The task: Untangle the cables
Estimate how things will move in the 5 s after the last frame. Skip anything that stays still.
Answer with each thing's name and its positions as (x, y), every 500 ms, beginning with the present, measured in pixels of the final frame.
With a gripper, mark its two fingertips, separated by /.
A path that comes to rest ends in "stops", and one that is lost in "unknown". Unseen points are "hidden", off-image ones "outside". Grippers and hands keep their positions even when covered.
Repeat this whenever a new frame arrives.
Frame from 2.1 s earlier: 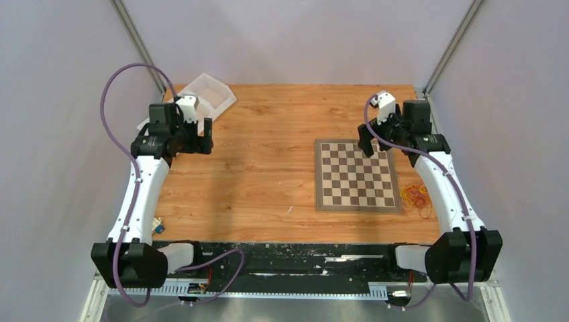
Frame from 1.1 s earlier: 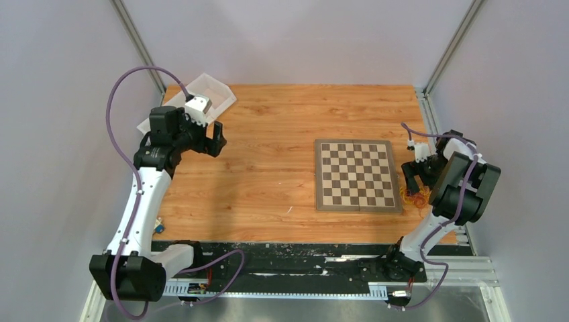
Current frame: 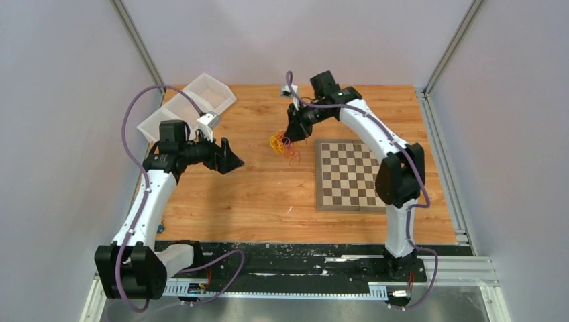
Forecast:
tangled yellow and orange cable bundle: (284, 146) (278, 164) (278, 171) (293, 163) (308, 155) (311, 153) (308, 155) stops
thin pink cable: (285, 148) (278, 162) (268, 164) (243, 143) (218, 123) (201, 103) (208, 92) (217, 93) (227, 100) (226, 101) (235, 103)
thin pink cable: (287, 149) (281, 165) (280, 170) (290, 161) (300, 152) (300, 150) (291, 155) (286, 157) stops
thin orange cable: (284, 148) (279, 165) (279, 171) (294, 164) (309, 156) (313, 154) (310, 156) stops
robot's left gripper: (229, 155)/(243, 162) (245, 180)/(256, 176) (268, 166)/(273, 164) (223, 146)/(223, 146) (169, 115)/(169, 115) (127, 65)/(127, 65) (168, 48)/(168, 48) (216, 88)/(216, 88) (224, 97)/(224, 97) (222, 98)/(222, 98) (216, 113)/(218, 114)
robot's right gripper: (284, 141)/(285, 140) (285, 165)/(291, 160) (280, 166)/(282, 164) (303, 152)/(303, 152) (324, 140)/(324, 140) (325, 150)/(326, 150) (307, 150)/(314, 142) (260, 127)/(262, 111) (237, 106)/(238, 104) (240, 119)/(244, 104) (239, 104)/(239, 103)

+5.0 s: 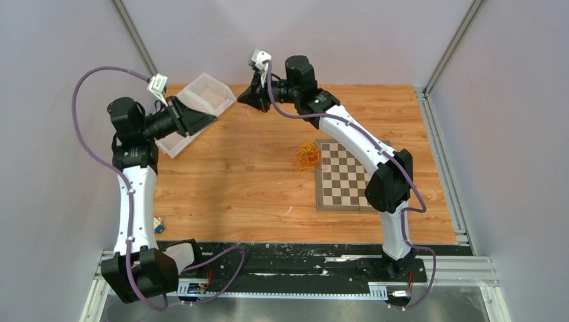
thin pink cable: (236, 103) (237, 66) (231, 81) (230, 91) (228, 89) (210, 75) (205, 79) (206, 89) (208, 91) stops
robot's left gripper: (213, 116)/(216, 117) (188, 104)/(205, 115) (209, 72)/(224, 92) (231, 78)/(239, 88) (230, 72)/(230, 72) (202, 37)/(202, 37) (201, 51)/(201, 51) (195, 62)/(213, 67) (236, 124)/(248, 126) (266, 153)/(275, 149) (282, 158)/(284, 157)
robot's right gripper: (239, 100)/(239, 100) (233, 58)/(233, 57) (227, 90)/(227, 89) (226, 98)/(226, 98) (240, 100)/(245, 85) (284, 103)/(296, 88) (301, 107)/(314, 96) (300, 121)/(312, 107) (299, 159)/(303, 154) (298, 159)/(299, 158) (298, 161)/(299, 159)

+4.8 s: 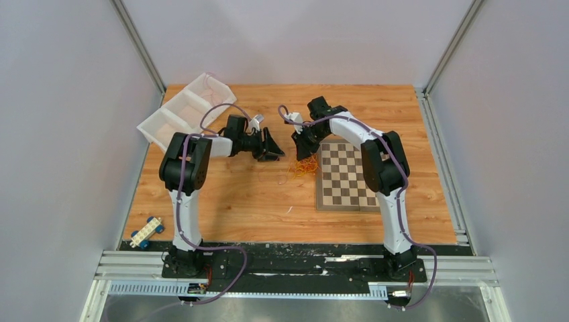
thin pink cable: (286, 165) (282, 151) (263, 123) (217, 73) (190, 56) (189, 71) (191, 69) (204, 74) (209, 83) (210, 89) (211, 91)
robot's left gripper: (279, 158)/(284, 154) (278, 152)/(278, 152) (228, 84)/(228, 84) (180, 25)/(180, 25) (166, 19)/(166, 19) (171, 44)/(171, 44) (178, 42)/(178, 42) (200, 47)/(200, 47) (209, 56)/(209, 56) (198, 64)/(209, 68) (186, 60)/(201, 67)
robot's right gripper: (298, 160)/(299, 158) (299, 162)/(301, 159) (300, 164)/(305, 159) (302, 165)/(306, 159) (301, 165)/(306, 159) (301, 165)/(306, 159) (301, 165)/(306, 159) (304, 164)/(309, 158) (307, 163)/(312, 157) (310, 162)/(312, 160) (298, 155)/(298, 154)

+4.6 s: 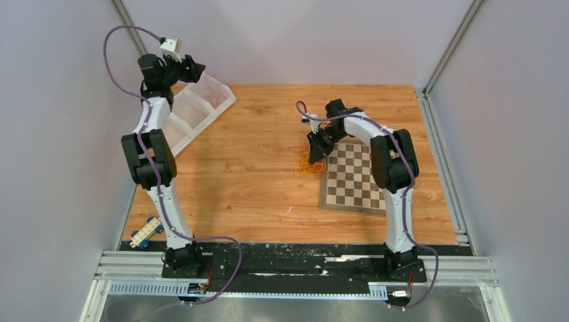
tangled yellow and orange cable bundle: (312, 161) (306, 158) (301, 155) (301, 155) (302, 156) (303, 157) stops
thin orange cable: (314, 162) (308, 159) (303, 157) (303, 157) (304, 158) (305, 159) stops
robot's left gripper: (191, 62)/(204, 66) (189, 57)/(204, 64) (208, 80)/(219, 90) (208, 73)/(221, 76) (204, 75)/(218, 69) (206, 86)/(219, 79) (210, 80)/(212, 79) (210, 81)/(215, 78) (208, 64)/(214, 60) (211, 75)/(218, 72) (212, 77)/(218, 73)
robot's right gripper: (310, 162)/(311, 161) (296, 154)/(296, 153) (297, 153)/(297, 153) (298, 154)/(298, 154) (298, 155)/(298, 154) (299, 156)/(299, 155) (300, 158)/(300, 157) stops

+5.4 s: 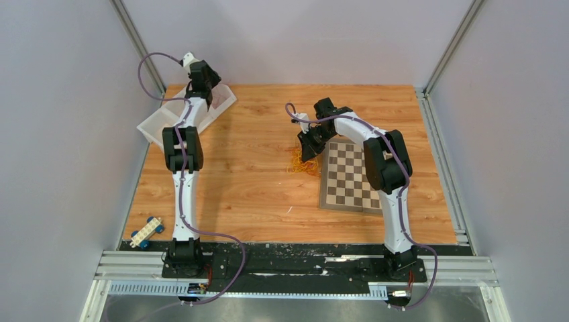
tangled yellow and orange cable bundle: (305, 161) (305, 161) (305, 161) (305, 161) (305, 161) (305, 161) (305, 161) (305, 161) (304, 160) (302, 157) (290, 156)
thin orange cable: (307, 162) (307, 162) (307, 162) (307, 162) (307, 162) (307, 162) (307, 162) (307, 162) (306, 161) (303, 159) (292, 157)
robot's left gripper: (212, 78)/(217, 73) (216, 83)/(219, 80) (216, 82)/(218, 80) (217, 82)/(219, 79) (217, 80)/(217, 80) (211, 75)/(211, 75) (196, 74)/(196, 74) (195, 74)/(195, 74) (209, 87)/(214, 86) (190, 66)/(212, 65) (235, 128)/(246, 135)
robot's right gripper: (303, 161)/(304, 160) (303, 160)/(304, 160) (303, 160)/(304, 160) (303, 160)/(304, 160) (303, 160)/(304, 160) (303, 161)/(304, 160) (303, 161)/(303, 160) (303, 160)/(304, 159) (304, 159)/(304, 159) (300, 156)/(300, 156) (287, 149)/(287, 148)

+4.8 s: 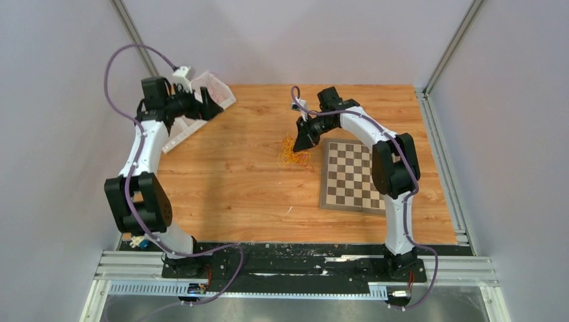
tangled yellow and orange cable bundle: (294, 153) (282, 162) (283, 164) (293, 170) (294, 170) (296, 171) (298, 173) (298, 173) (299, 172) (302, 171) (304, 170)
thin orange cable: (296, 155) (284, 163) (283, 163) (274, 148) (242, 118) (173, 80) (146, 64) (169, 70) (172, 75) (171, 85) (182, 100)
robot's left gripper: (207, 105)/(224, 109) (263, 140)/(267, 151) (265, 156)/(265, 156) (243, 134)/(243, 134) (186, 52)/(186, 52) outside outside (119, 1)/(119, 1) (130, 10)/(130, 10) (139, 26)/(139, 26) (160, 59)/(160, 59)
robot's right gripper: (293, 151)/(293, 150) (280, 157)/(280, 156) (280, 159)/(280, 158) (284, 158)/(285, 157) (299, 170)/(301, 168) (303, 170)/(303, 169) (303, 170)/(304, 170) (304, 170)/(305, 170) (307, 170)/(307, 169) (308, 169)/(308, 168) (312, 167)/(313, 166)

